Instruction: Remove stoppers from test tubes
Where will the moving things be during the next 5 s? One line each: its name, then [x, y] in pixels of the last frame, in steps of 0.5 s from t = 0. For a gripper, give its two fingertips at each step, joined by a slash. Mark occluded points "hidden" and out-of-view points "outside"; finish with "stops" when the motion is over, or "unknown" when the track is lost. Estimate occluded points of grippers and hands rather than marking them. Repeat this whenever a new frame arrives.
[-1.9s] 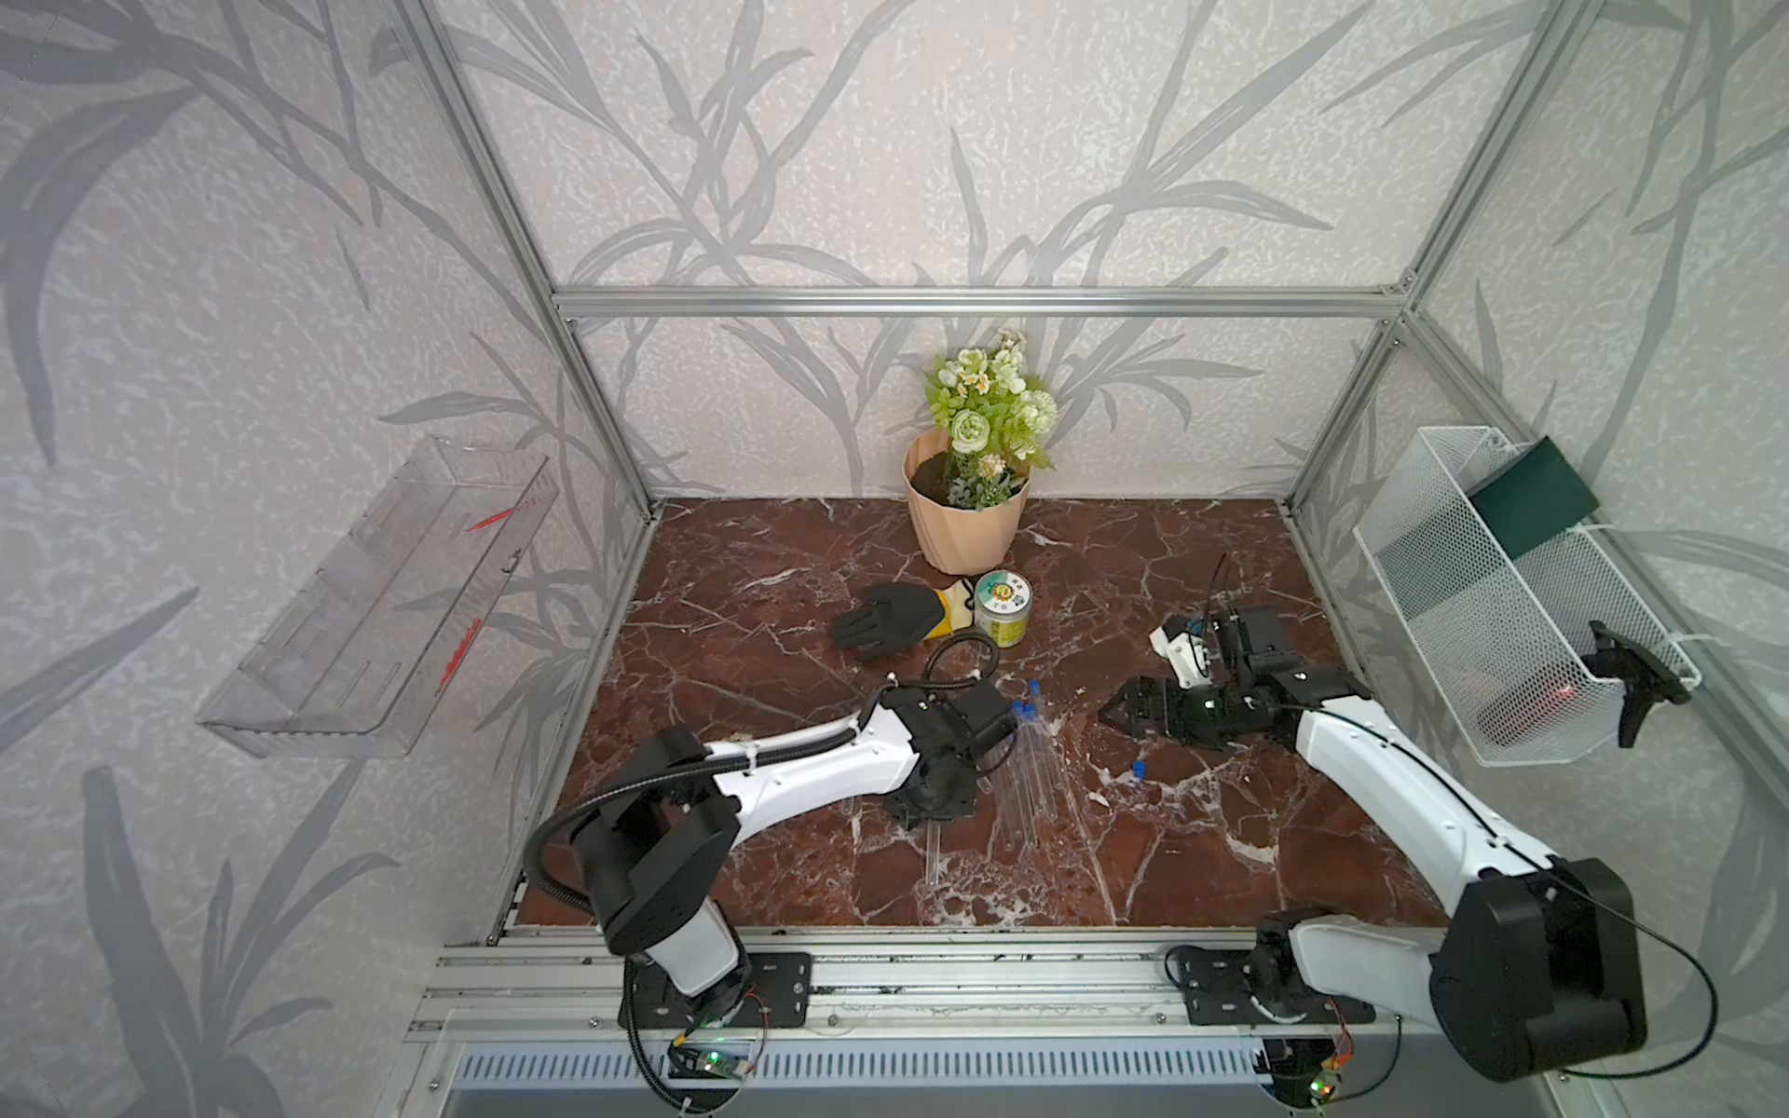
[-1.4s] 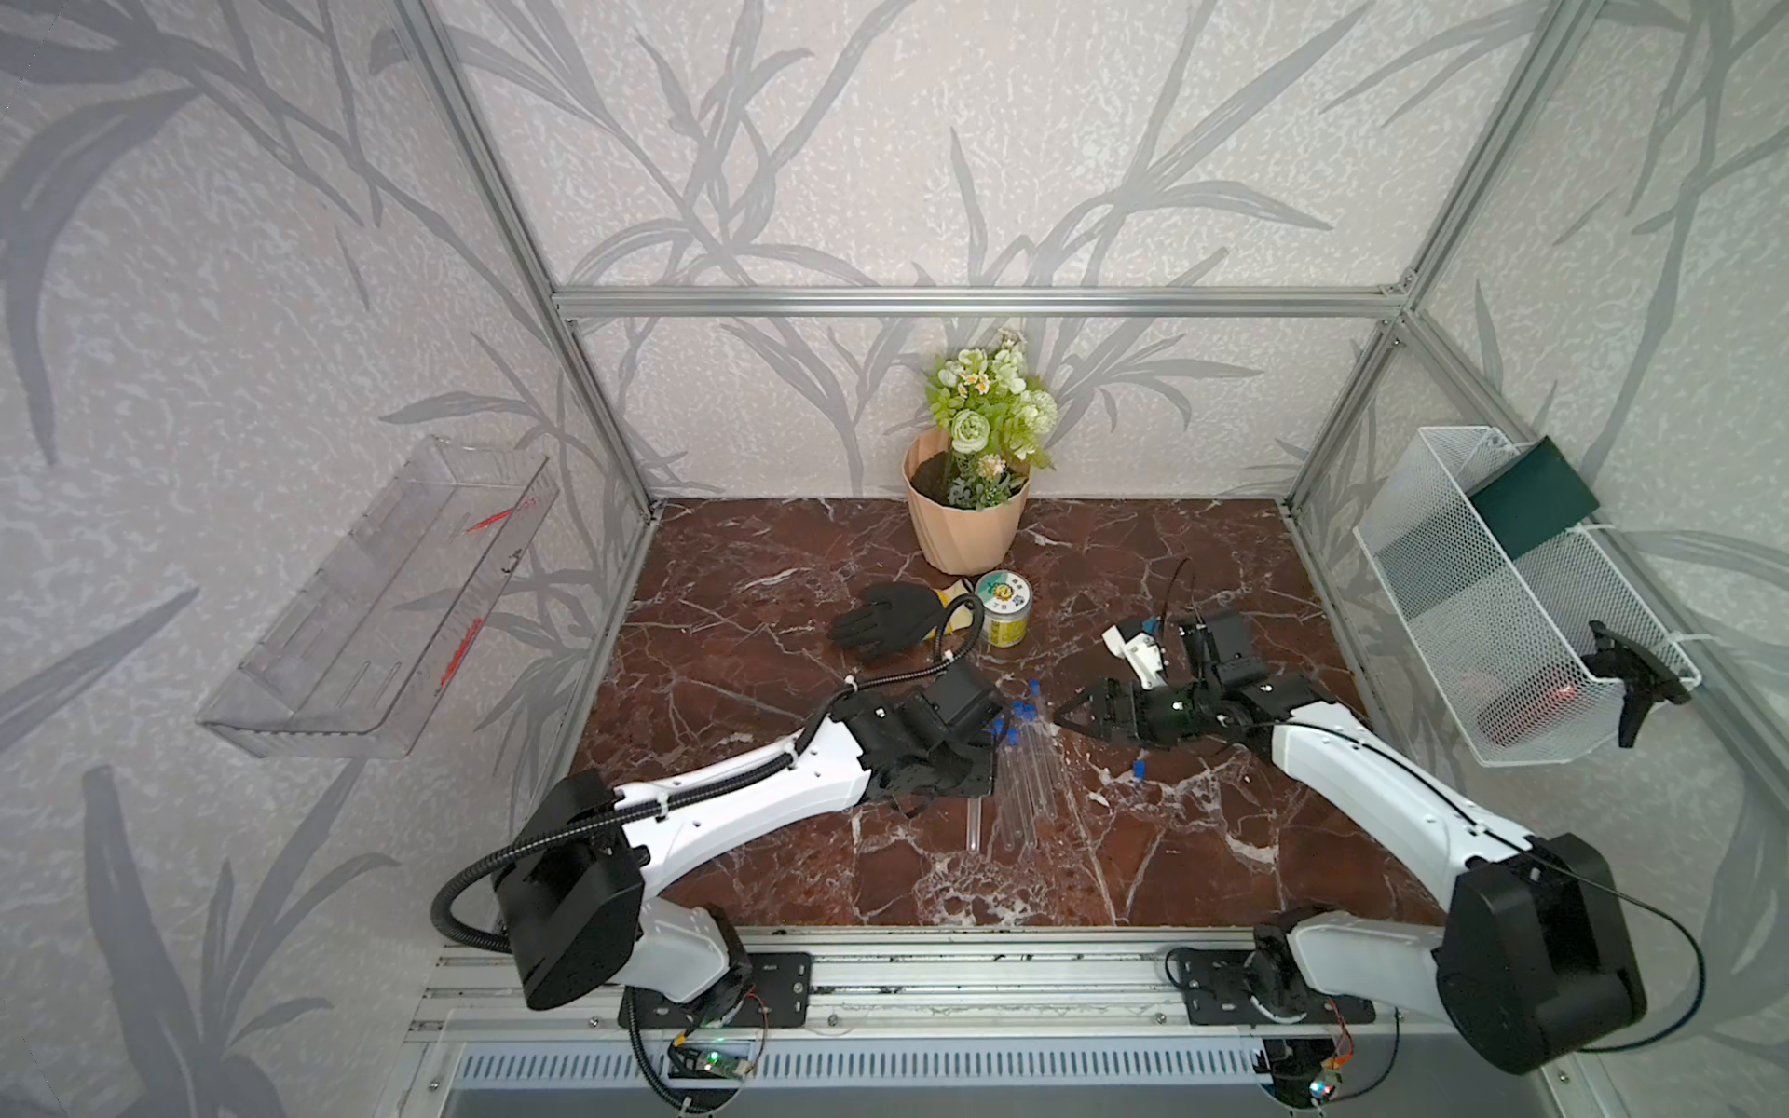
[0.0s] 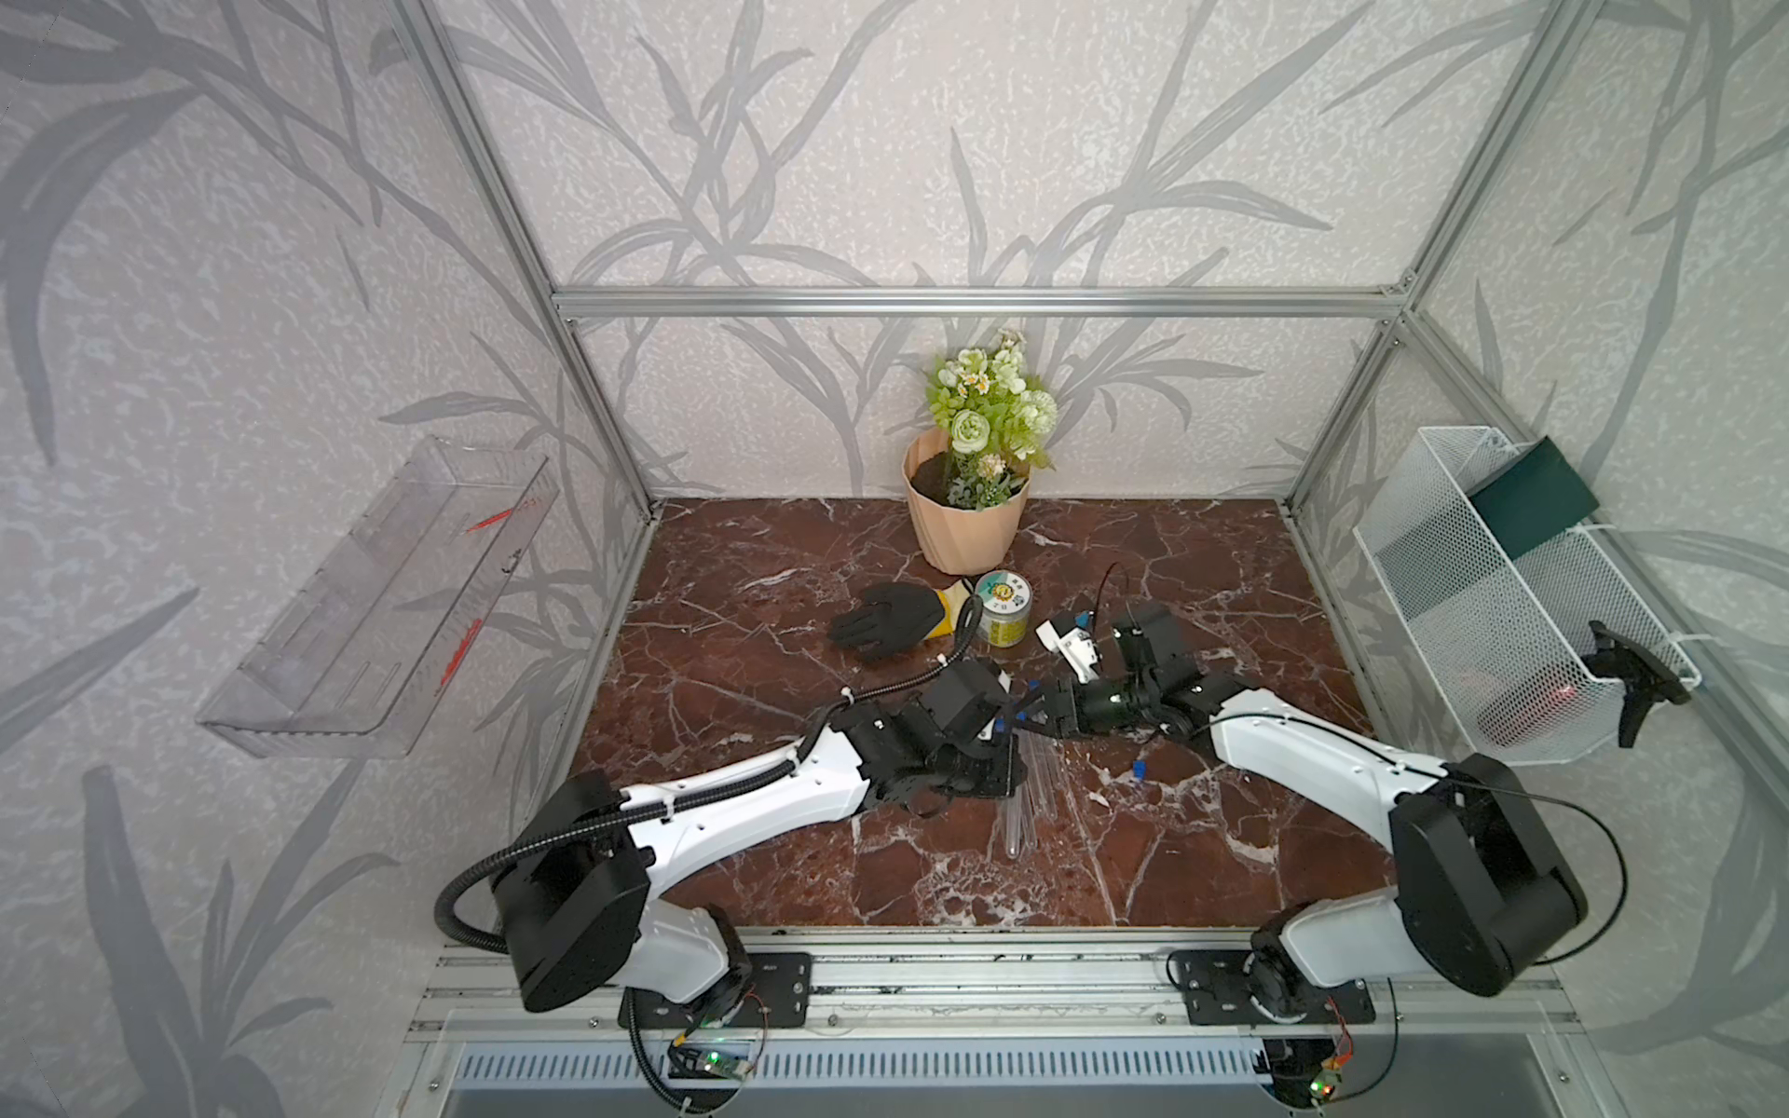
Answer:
robot's right gripper: [1005, 719]/[1017, 721] [1005, 718]/[1013, 719] [1005, 716]/[1009, 716] [1005, 714]/[1009, 715] [1003, 708]/[1007, 709] [1004, 702]/[1008, 702] [1005, 697]/[1009, 697] [1008, 694]/[1012, 695] [1009, 689]/[1013, 689] [1011, 689]/[1015, 690] [1024, 648]/[1029, 649]

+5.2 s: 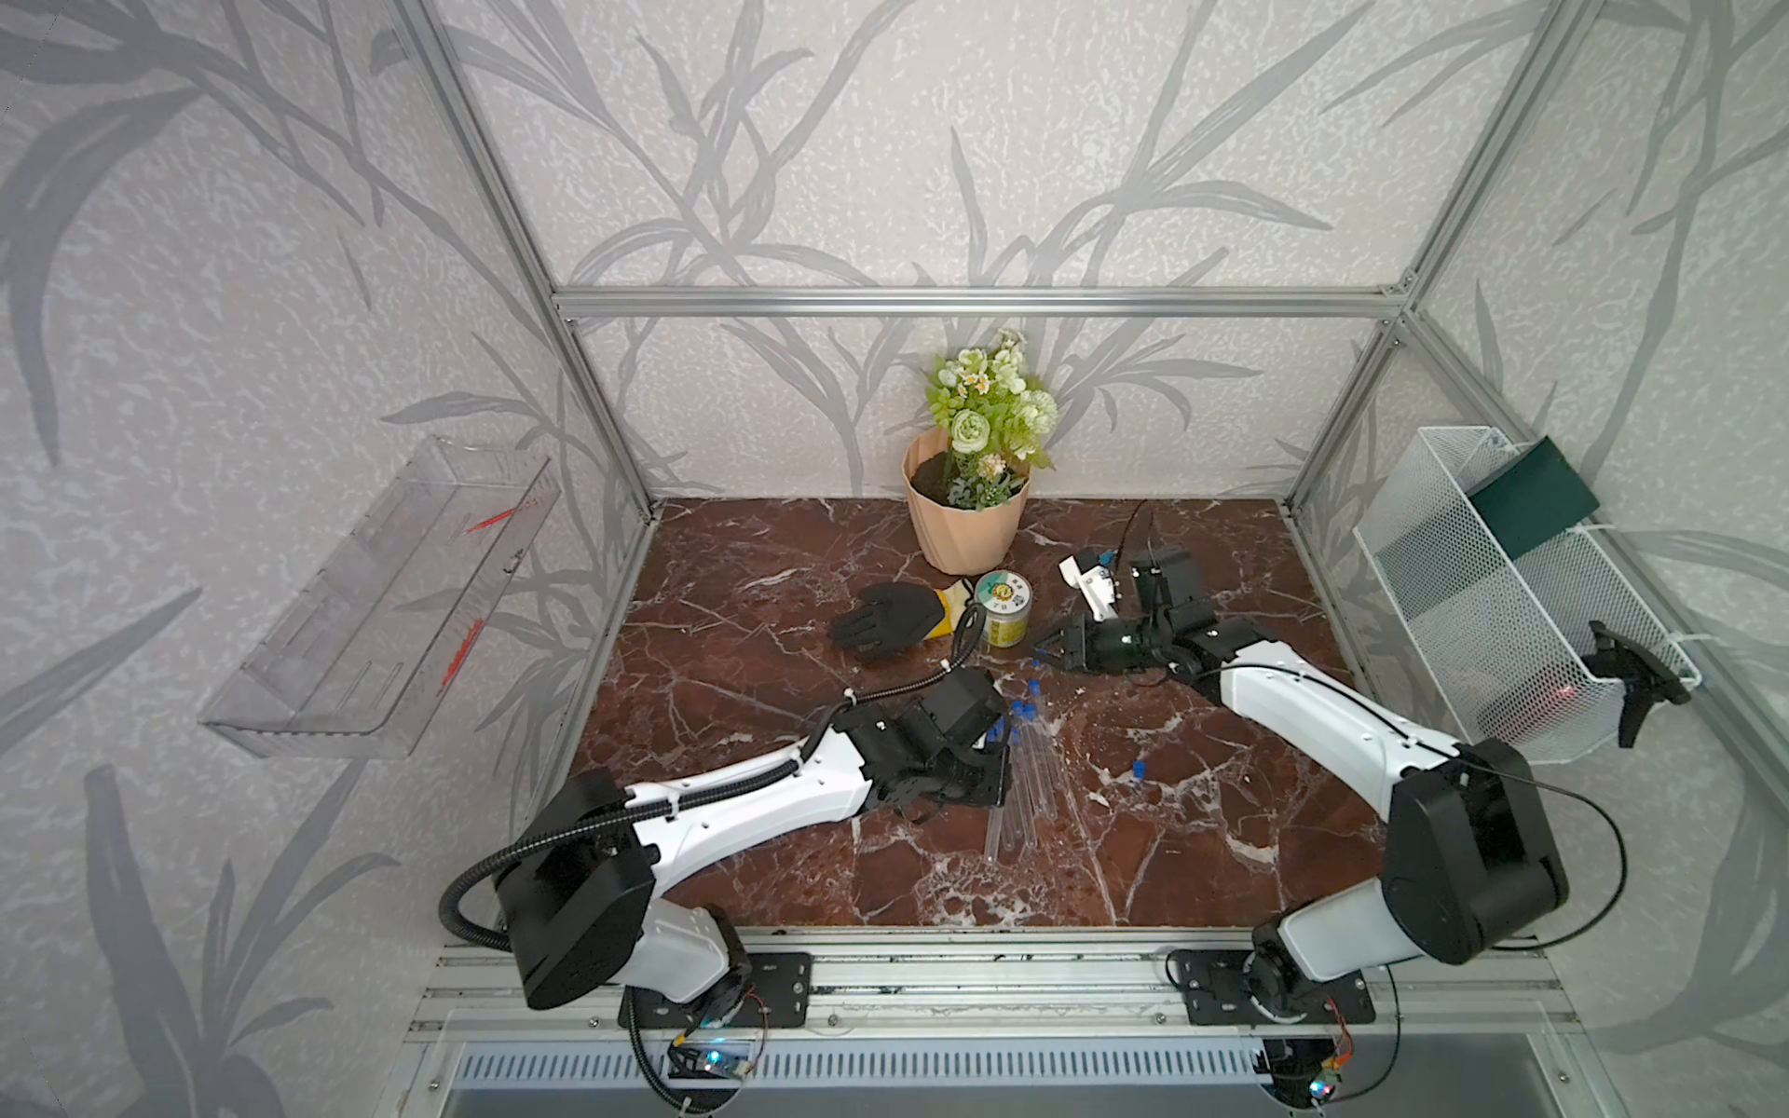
clear test tube: [995, 799] [933, 804] [894, 789] stops
robot's left gripper: [1000, 783]/[1008, 784] [944, 775]/[952, 774] [885, 758]/[893, 758] [879, 756]/[887, 756] [882, 755]/[890, 755] [878, 759]/[895, 760] [867, 760]/[902, 761] [877, 741]/[923, 742] [928, 760]/[979, 763] stops
robot's right gripper: [1025, 648]/[1029, 648] [1039, 662]/[1044, 663] [1046, 668]/[1051, 668] [1056, 677]/[1061, 677] [1059, 684]/[1064, 684] [1069, 690]/[1074, 689] [1102, 697]/[1108, 697] [1129, 703]/[1135, 704] [1148, 723]/[1156, 724] [1155, 748]/[1162, 749] [1152, 749]/[1163, 752]

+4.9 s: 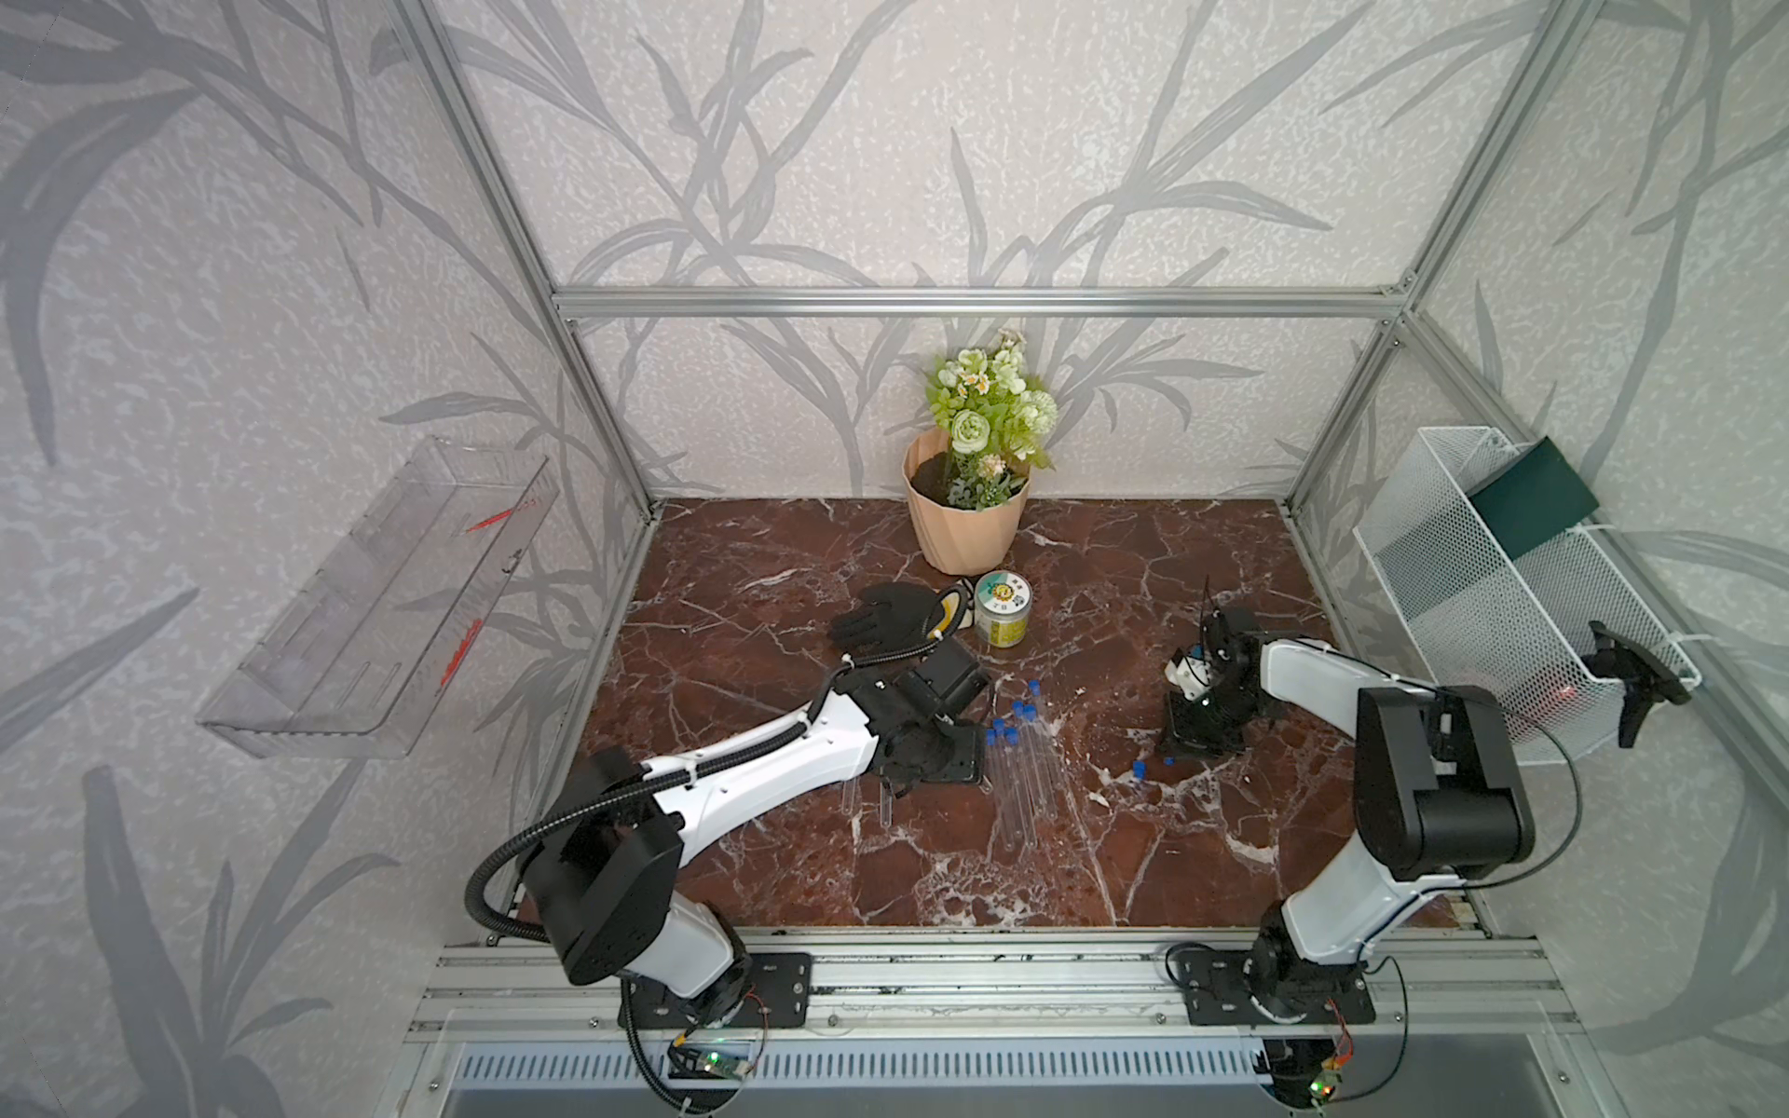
robot's left gripper: [932, 766]/[979, 766] [926, 766]/[972, 765] [939, 754]/[982, 749] [943, 744]/[985, 734] [933, 741]/[970, 729] [937, 735]/[971, 725] [938, 741]/[965, 733] [941, 744]/[958, 740] [944, 755]/[961, 753] stops
robot's right gripper: [1153, 750]/[1163, 752] [1152, 745]/[1169, 750] [1135, 726]/[1168, 730] [1103, 727]/[1149, 721] [1082, 734]/[1129, 722] [1077, 723]/[1126, 712] stops

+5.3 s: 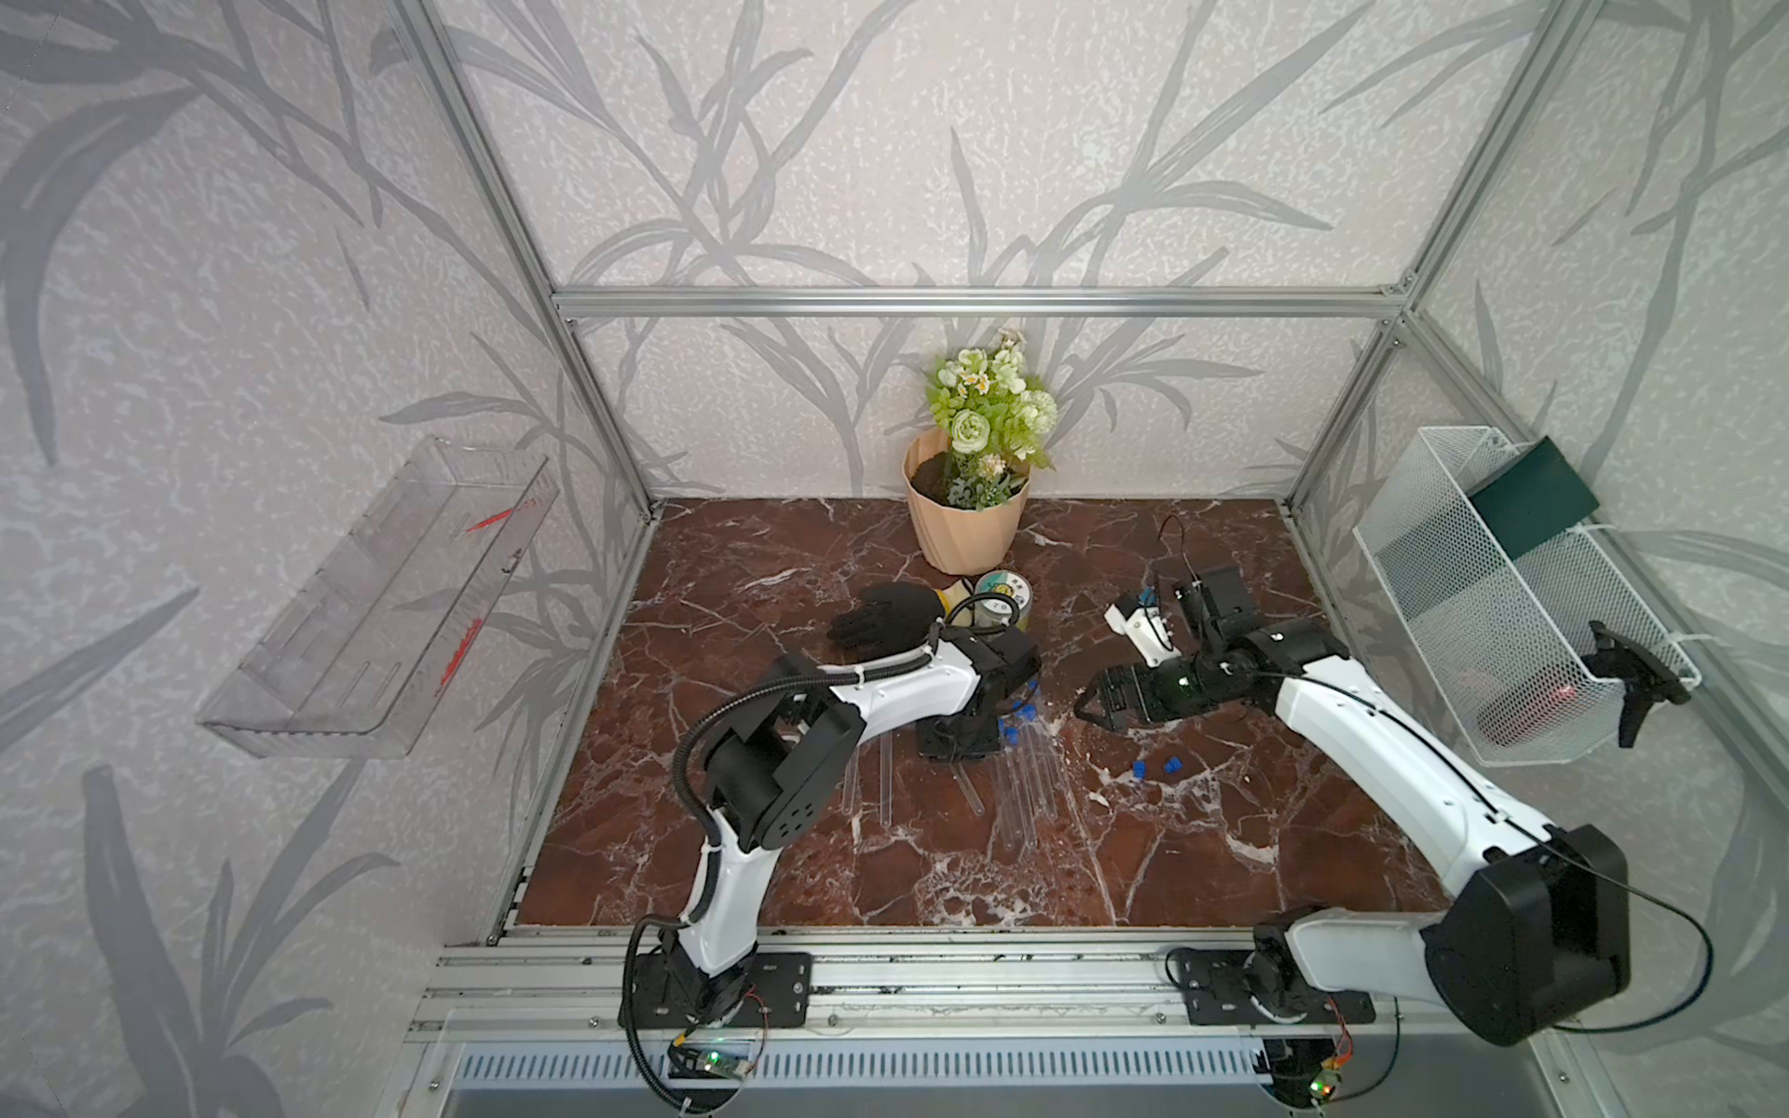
clear test tube: [964, 771] [963, 771] [956, 771] [960, 772] [972, 773] [984, 774] [1013, 774] [1059, 772] stops
robot's left gripper: [943, 759]/[960, 758] [944, 759]/[960, 758] [949, 758]/[961, 758] [949, 753]/[963, 752] [952, 752]/[961, 752] [952, 754]/[960, 754] [1024, 743]/[1032, 744] [1069, 754]/[1077, 755] stops
robot's right gripper: [1075, 710]/[1125, 701] [1075, 710]/[1125, 701] [1075, 710]/[1125, 701] [1075, 710]/[1125, 701] [1075, 709]/[1125, 701] [1073, 704]/[1121, 698] [1068, 707]/[1112, 710] [1061, 701]/[1094, 709] [1064, 702]/[1087, 709] stops

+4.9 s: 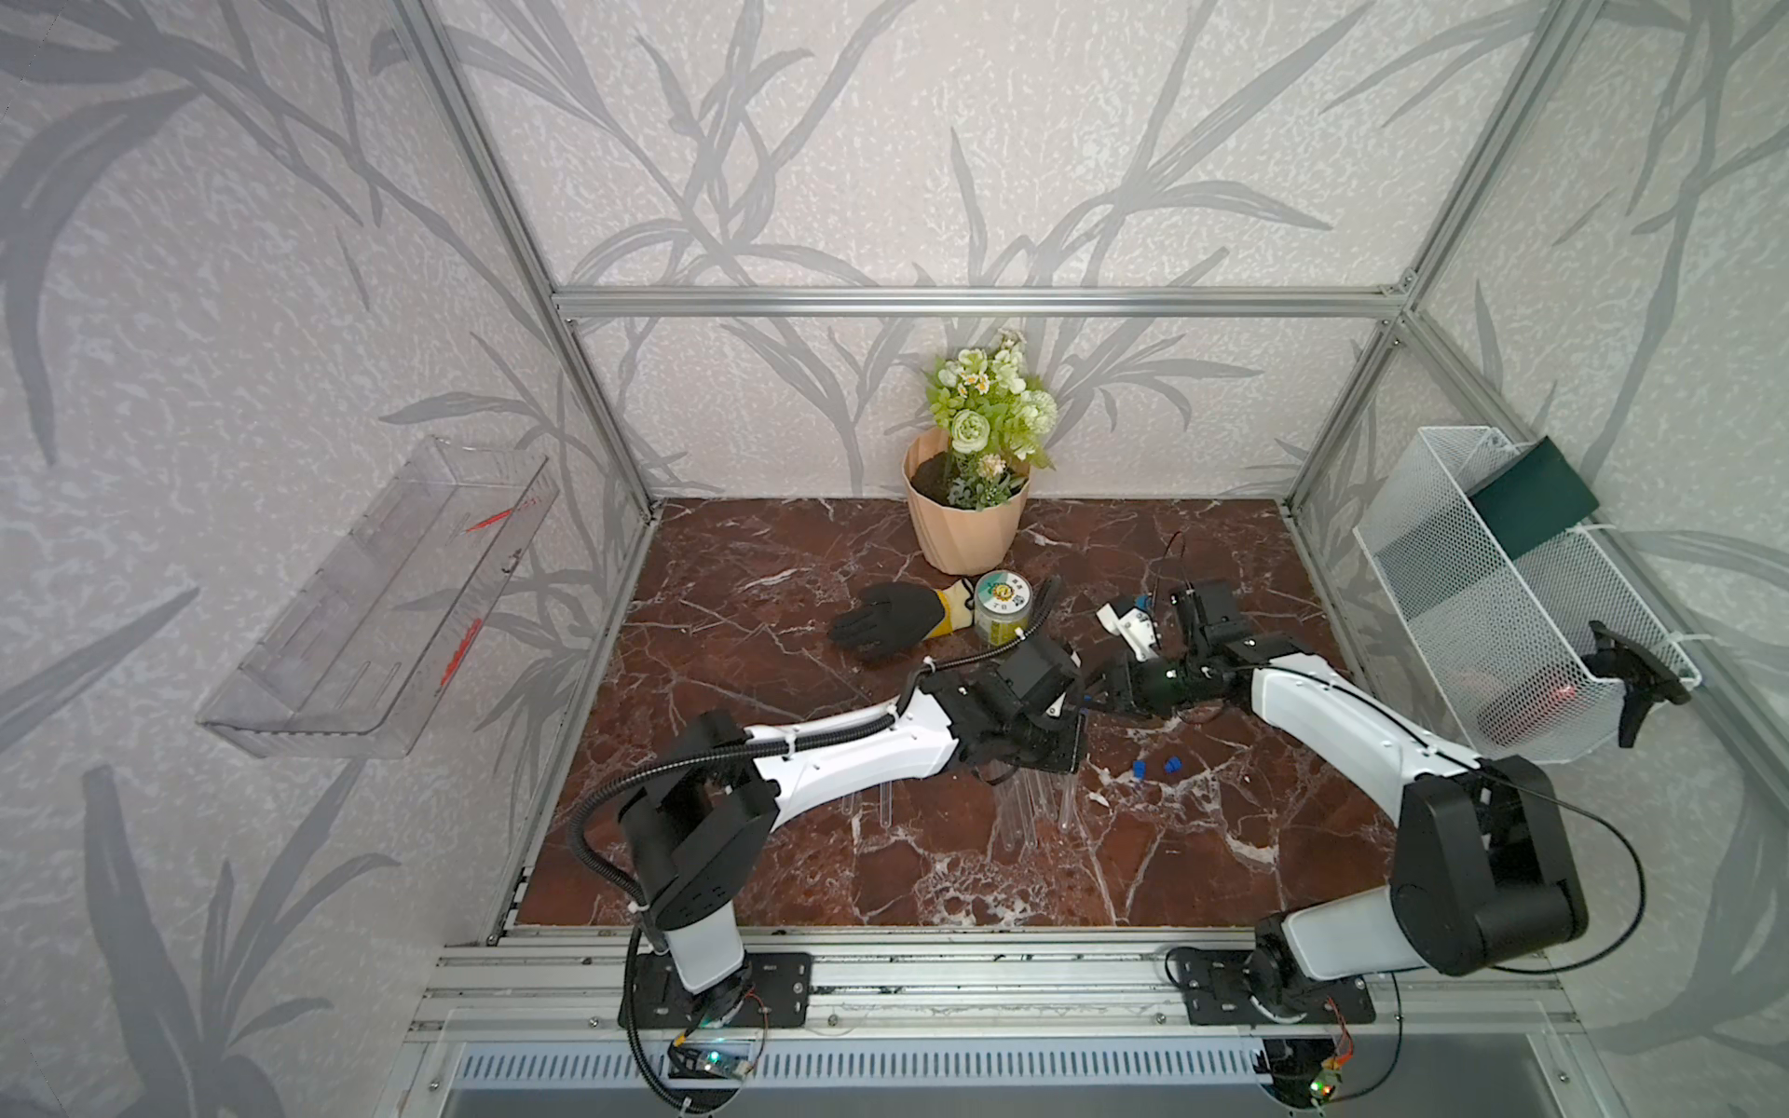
clear test tube: [1068, 769] [1071, 769] [1071, 769] [1071, 769] [1073, 769] [1073, 766] [1069, 769] [1065, 772] [1051, 774] [992, 774] [934, 774]
robot's left gripper: [1077, 752]/[1085, 753] [1079, 754]/[1086, 755] [1079, 754]/[1086, 755] [1079, 754]/[1086, 755] [1081, 751]/[1089, 752] [1083, 751]/[1090, 752] [1082, 745]/[1090, 746] [1084, 742]/[1091, 743] [1067, 760]/[1075, 762] [1010, 745]/[1018, 745] [920, 745]/[927, 744]
robot's right gripper: [1068, 698]/[1077, 700] [1069, 698]/[1075, 700] [1070, 697]/[1075, 699] [1071, 697]/[1076, 698] [1074, 694]/[1078, 696] [1077, 693]/[1081, 695] [1077, 687]/[1081, 688] [1079, 682]/[1083, 684] [1089, 652]/[1093, 655] [1100, 662]/[1105, 663] [1070, 689]/[1074, 690]

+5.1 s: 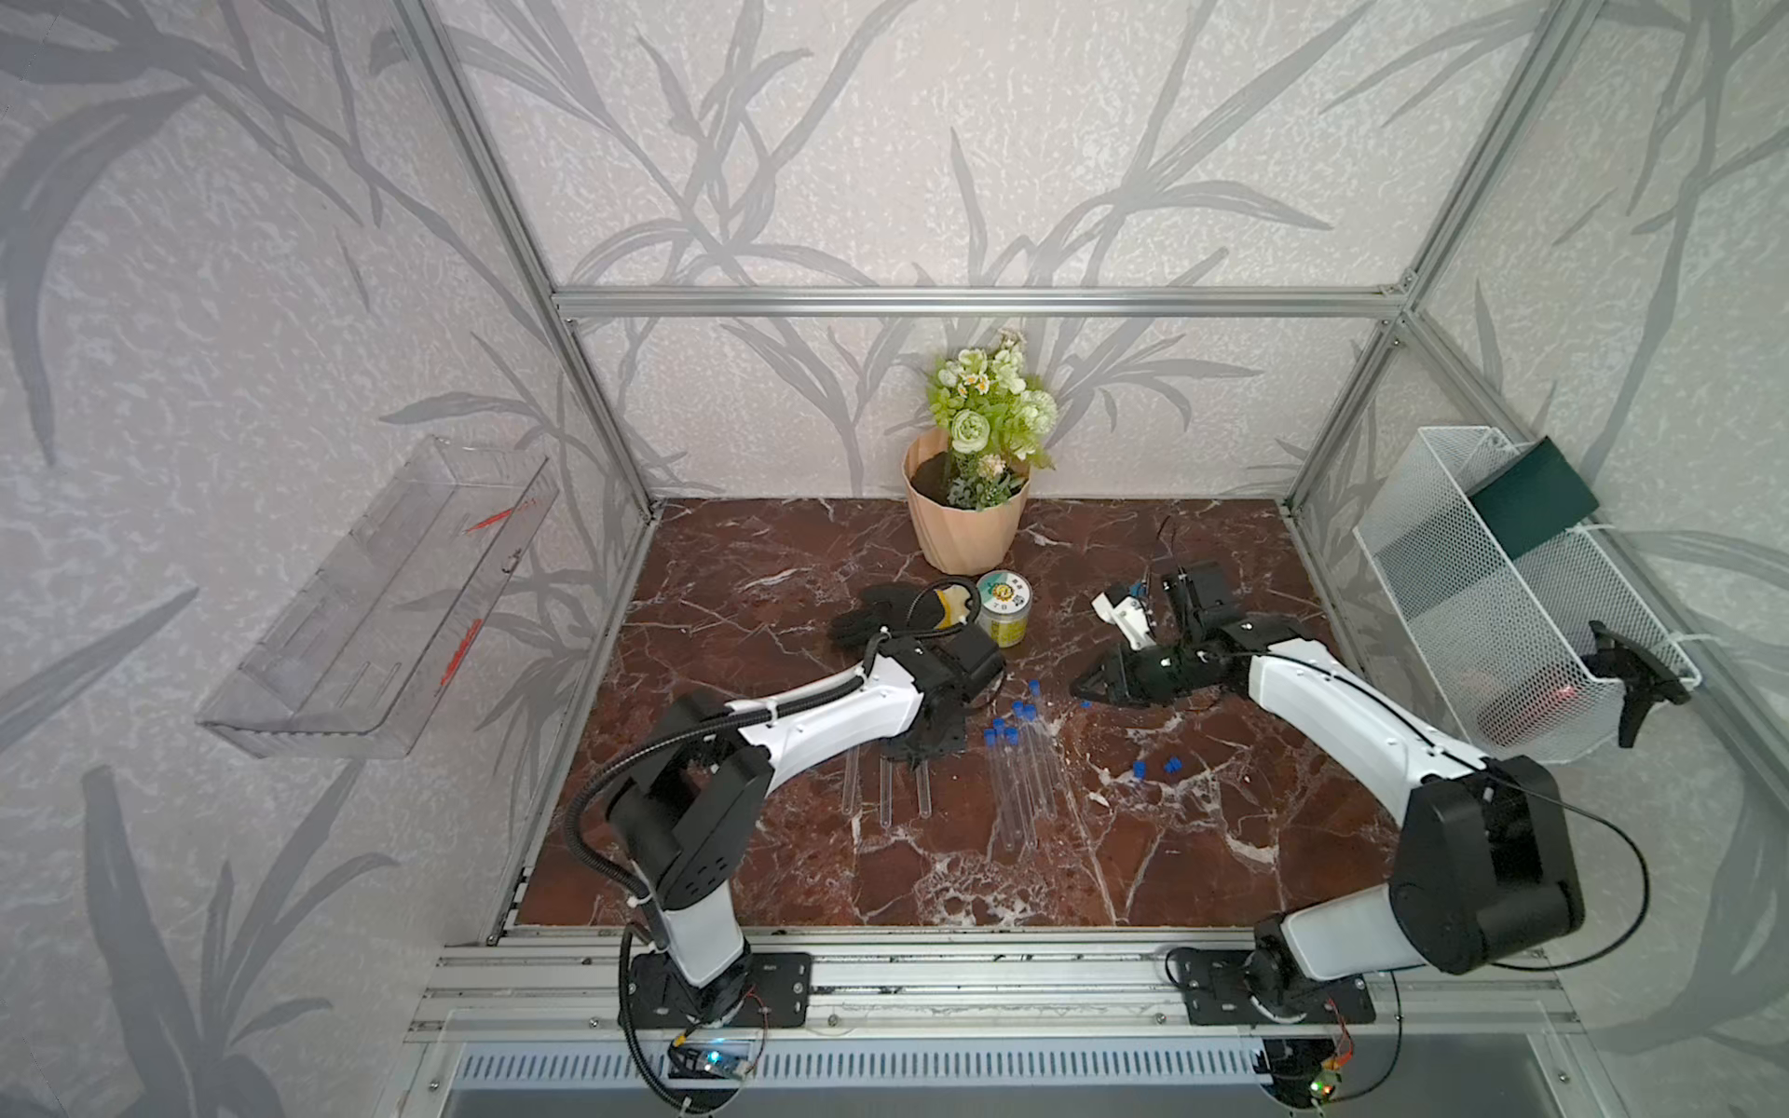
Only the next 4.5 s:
robot's left gripper: [917, 745]/[925, 744] [909, 752]/[916, 752] [911, 757]/[920, 757] [904, 758]/[926, 758] [905, 746]/[955, 749] [941, 738]/[1010, 750] [947, 753]/[1012, 771] stops
robot's right gripper: [1070, 690]/[1075, 690] [1072, 691]/[1077, 692] [1072, 692]/[1077, 693] [1073, 693]/[1078, 693] [1091, 702]/[1096, 703] [1128, 728]/[1134, 729] [1160, 767]/[1167, 770] [1157, 781]/[1164, 784] [1150, 782]/[1165, 787] [1109, 757]/[1154, 764]

